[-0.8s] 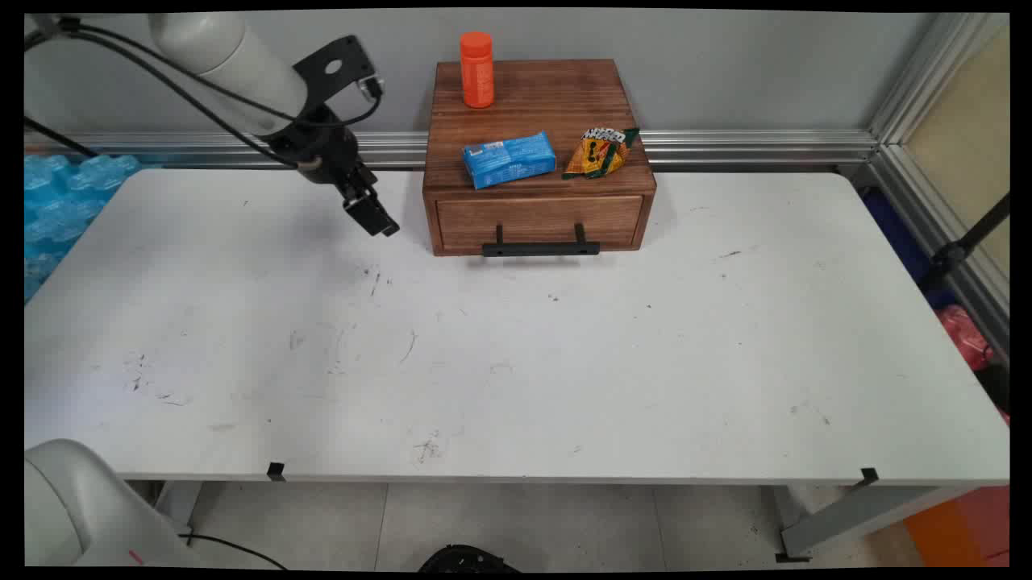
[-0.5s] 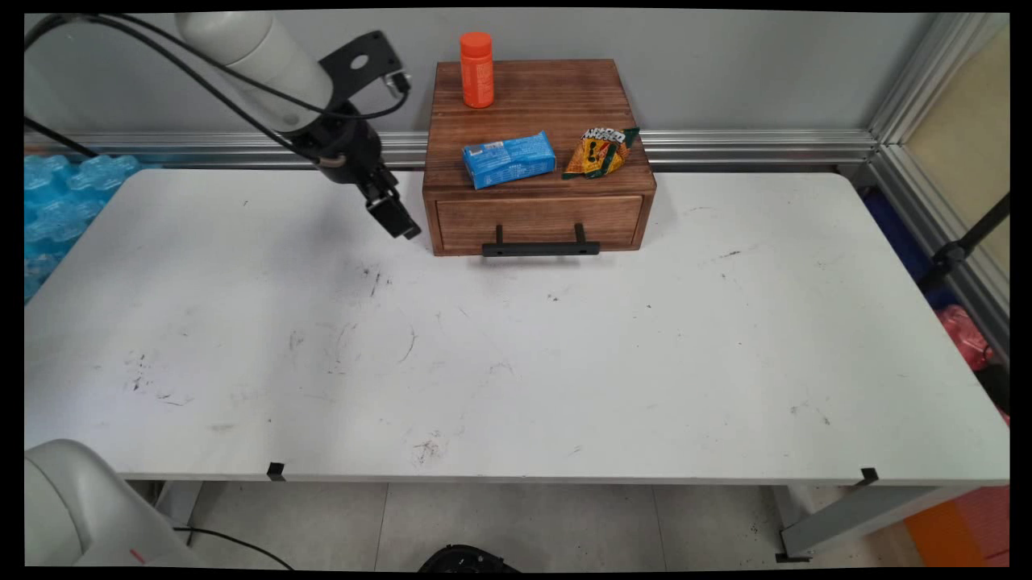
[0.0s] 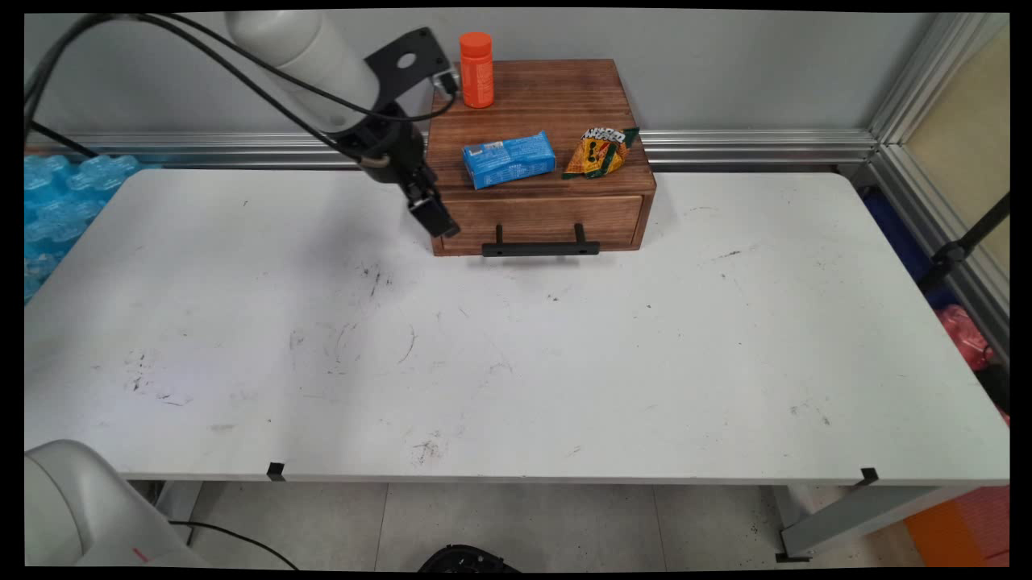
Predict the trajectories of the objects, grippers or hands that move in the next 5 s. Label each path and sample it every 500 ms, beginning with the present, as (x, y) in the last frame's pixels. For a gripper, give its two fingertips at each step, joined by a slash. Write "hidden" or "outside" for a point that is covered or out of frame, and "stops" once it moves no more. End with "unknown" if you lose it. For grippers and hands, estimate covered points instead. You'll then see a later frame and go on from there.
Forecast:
wooden drawer with black handle: (534, 177) (534, 177) (534, 177) (534, 177) (534, 177) (534, 177) (534, 177) (534, 180) (534, 184) (536, 190) (536, 198)
black robot gripper: (448, 234)/(423, 182) (482, 237)/(451, 185) (507, 253)/(478, 196) (521, 264)/(492, 206) (530, 269)/(501, 211) (536, 278)/(507, 220) (538, 288)/(510, 231) (539, 301)/(513, 241) (542, 313)/(516, 250) (547, 323)/(520, 260) (551, 337)/(522, 271)

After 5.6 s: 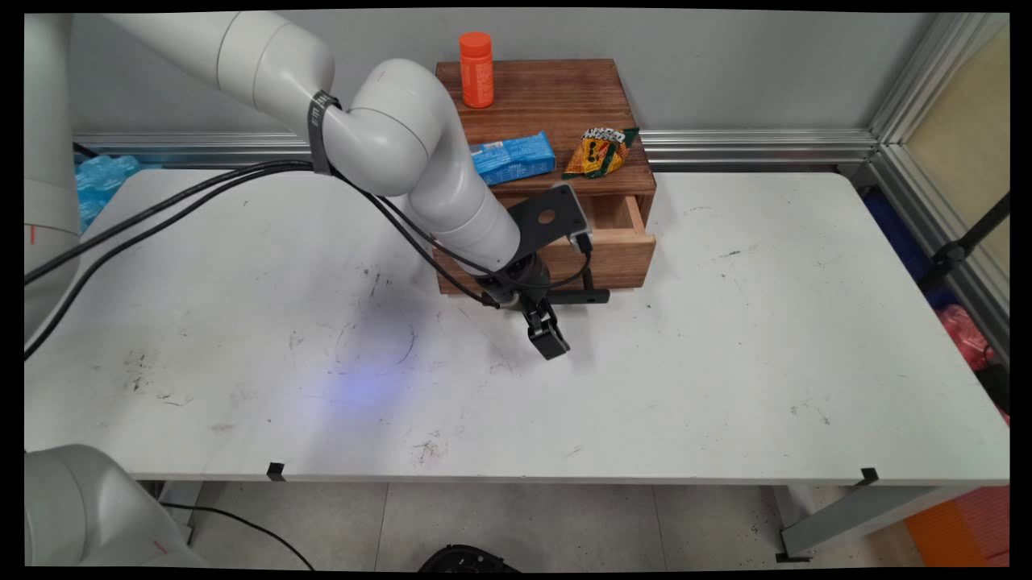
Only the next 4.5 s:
wooden drawer with black handle: (537, 208) (539, 221) (539, 230) (540, 236) (541, 241) (542, 246) (542, 253) (543, 264) (545, 277) (546, 289)
black robot gripper: (555, 353)/(526, 285) (558, 378)/(529, 305) (560, 396)/(531, 320) (563, 406)/(534, 330) (566, 416)/(537, 337) (569, 426)/(539, 345) (573, 438)/(543, 356) (577, 458)/(545, 373) (576, 482)/(545, 393) (576, 504)/(545, 412)

